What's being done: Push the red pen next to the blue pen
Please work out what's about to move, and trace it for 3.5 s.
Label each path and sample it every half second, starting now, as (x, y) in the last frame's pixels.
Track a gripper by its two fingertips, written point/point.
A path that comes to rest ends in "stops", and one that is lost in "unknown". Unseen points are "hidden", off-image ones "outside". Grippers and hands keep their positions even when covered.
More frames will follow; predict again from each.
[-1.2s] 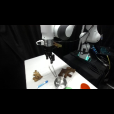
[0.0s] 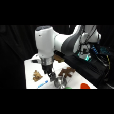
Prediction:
red pen: hidden hidden hidden hidden hidden hidden (41, 84) (43, 82)
blue pen: (42, 84) hidden hidden hidden hidden hidden hidden (41, 80)
black robot gripper: (45, 74)/(51, 82) outside outside outside outside outside outside (30, 84)/(31, 85)

